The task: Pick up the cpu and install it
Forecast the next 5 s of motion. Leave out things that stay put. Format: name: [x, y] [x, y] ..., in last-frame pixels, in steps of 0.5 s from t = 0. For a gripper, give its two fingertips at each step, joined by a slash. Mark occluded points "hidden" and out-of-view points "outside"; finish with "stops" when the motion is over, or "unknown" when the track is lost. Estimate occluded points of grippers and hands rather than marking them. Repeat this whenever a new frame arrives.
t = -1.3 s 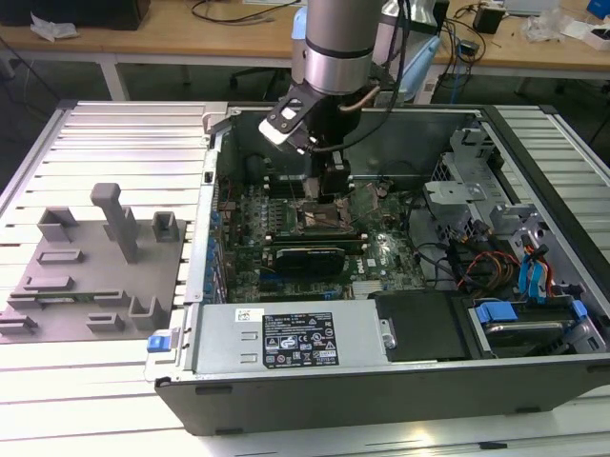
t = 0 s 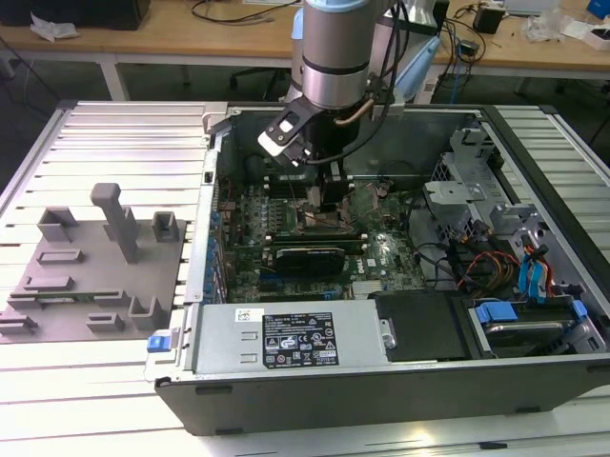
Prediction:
square CPU chip: [320, 205] [320, 207] [320, 210] [320, 212] [320, 213] stops
gripper: [326, 211]/[322, 190] [326, 214]/[321, 194] [325, 217]/[321, 196] [325, 218]/[321, 198] [325, 220]/[321, 199] [325, 222]/[321, 202] [324, 220]/[320, 201] [324, 224]/[320, 204] stops

